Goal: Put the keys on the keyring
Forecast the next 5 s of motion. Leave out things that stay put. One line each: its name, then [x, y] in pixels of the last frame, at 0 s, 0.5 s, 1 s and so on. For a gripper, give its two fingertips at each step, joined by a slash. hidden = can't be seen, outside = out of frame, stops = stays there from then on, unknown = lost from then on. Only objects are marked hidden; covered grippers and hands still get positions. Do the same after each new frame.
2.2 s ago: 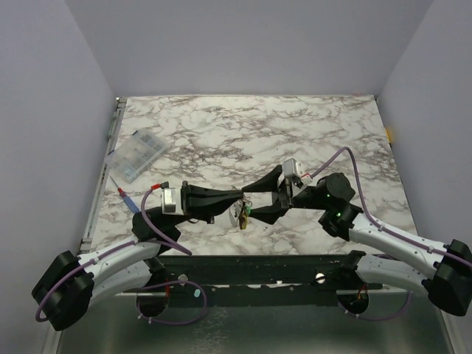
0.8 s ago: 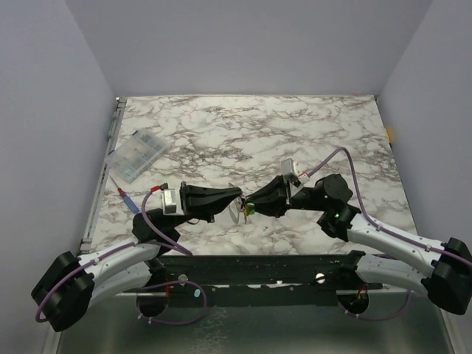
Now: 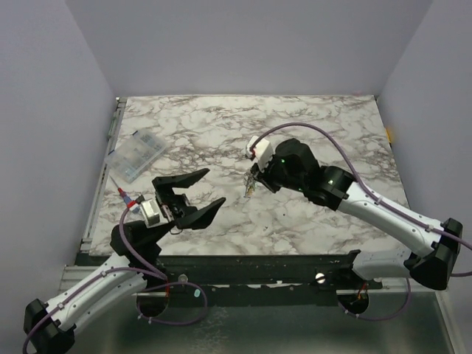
metal keyring with keys: [250, 184] [249, 199] [255, 211] [264, 219] [266, 216] [260, 210] [256, 210] [254, 212] [253, 212] [250, 213] [247, 214]
robot's left gripper: [208, 170]/[224, 196] [230, 178]/[244, 195] [251, 190]/[256, 202] [265, 207]/[266, 208] [264, 204]/[264, 204] [256, 198]/[256, 198] [249, 198]/[249, 198] stops
robot's right gripper: [255, 177]/[257, 175] [258, 191]/[259, 189] [262, 206]/[262, 204] [268, 212]/[268, 210] [268, 203]/[277, 183] [269, 201]/[274, 186] [260, 203]/[262, 191] [258, 202]/[259, 194] [263, 205]/[264, 196] [256, 210]/[258, 201] [255, 211]/[259, 193]

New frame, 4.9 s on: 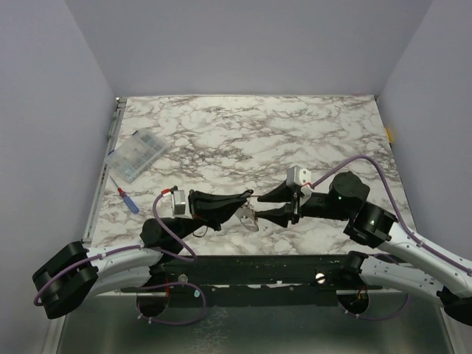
metal keyring with keys: [247, 214] [247, 217] [246, 218] [246, 220] [246, 221] [245, 212] [238, 175] [235, 168] [235, 169] [235, 170] [240, 169]
robot's left gripper: [245, 198]/[245, 198] [245, 199]/[245, 199] [246, 200]/[246, 200] [244, 202]/[244, 202] [244, 203]/[244, 203] [232, 190]/[238, 216] [173, 165]/[194, 185] [172, 180]/[197, 193] [172, 180]/[197, 193] [171, 180]/[197, 193] [176, 180]/[201, 193]
robot's right gripper: [255, 212]/[257, 197] [255, 207]/[260, 189] [248, 206]/[250, 190] [245, 201]/[245, 200] [244, 203]/[244, 198] [243, 198]/[243, 197] [239, 154]/[240, 153] [221, 110]/[221, 110] [237, 171]/[237, 171] [245, 179]/[246, 178] [247, 169]/[267, 154]

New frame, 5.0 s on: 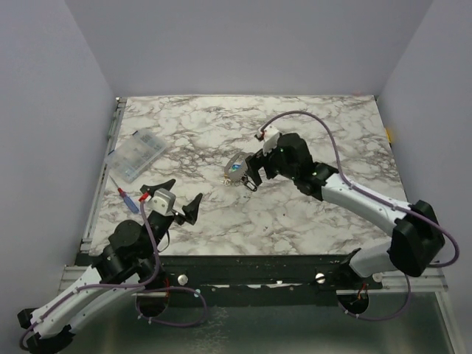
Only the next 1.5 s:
robot's left gripper: [176, 180]/[201, 193] [176, 165]/[205, 175] [151, 152]/[177, 153] [149, 156]/[173, 154]
robot's right gripper: [247, 170]/[267, 155] [281, 135]/[309, 127] [297, 149]/[323, 143] [294, 156]/[319, 150]

